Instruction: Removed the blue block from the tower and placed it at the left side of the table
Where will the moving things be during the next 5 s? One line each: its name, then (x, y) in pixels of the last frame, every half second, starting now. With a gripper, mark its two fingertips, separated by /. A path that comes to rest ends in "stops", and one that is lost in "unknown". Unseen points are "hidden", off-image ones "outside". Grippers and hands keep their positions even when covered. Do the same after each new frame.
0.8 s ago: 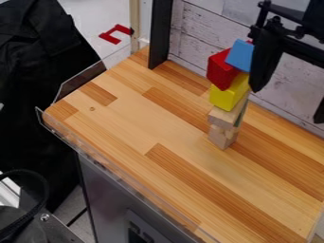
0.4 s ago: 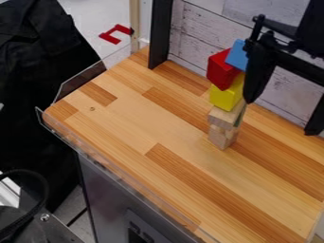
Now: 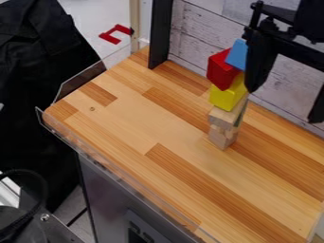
blue block: (245, 55) (245, 55) (245, 55) (245, 55) (245, 55) (245, 55) (245, 55) (245, 56) (244, 56) (241, 50) (237, 39)
red arch block: (236, 64) (236, 64) (236, 64) (236, 64) (236, 64) (236, 64) (236, 64) (238, 66) (241, 68) stops
black robot gripper: (250, 92)/(311, 122) (235, 52)/(292, 77) (224, 25)/(277, 45) (220, 16)/(271, 35) (214, 20)/(265, 36) (213, 32)/(261, 46) (215, 43)/(262, 58) (220, 50)/(261, 64) (225, 55)/(259, 66) (225, 50)/(255, 59) (219, 39)/(251, 47)

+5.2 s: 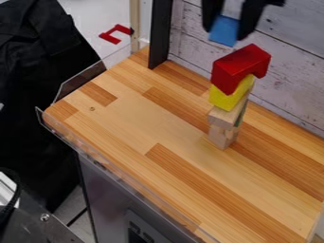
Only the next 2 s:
blue block: (225, 31) (158, 33) (113, 49) (111, 80) (118, 105)
black robot gripper: (208, 32)/(240, 40) (144, 35)/(172, 41) (99, 50)/(126, 55) (98, 81)/(123, 85) (107, 104)/(130, 109)

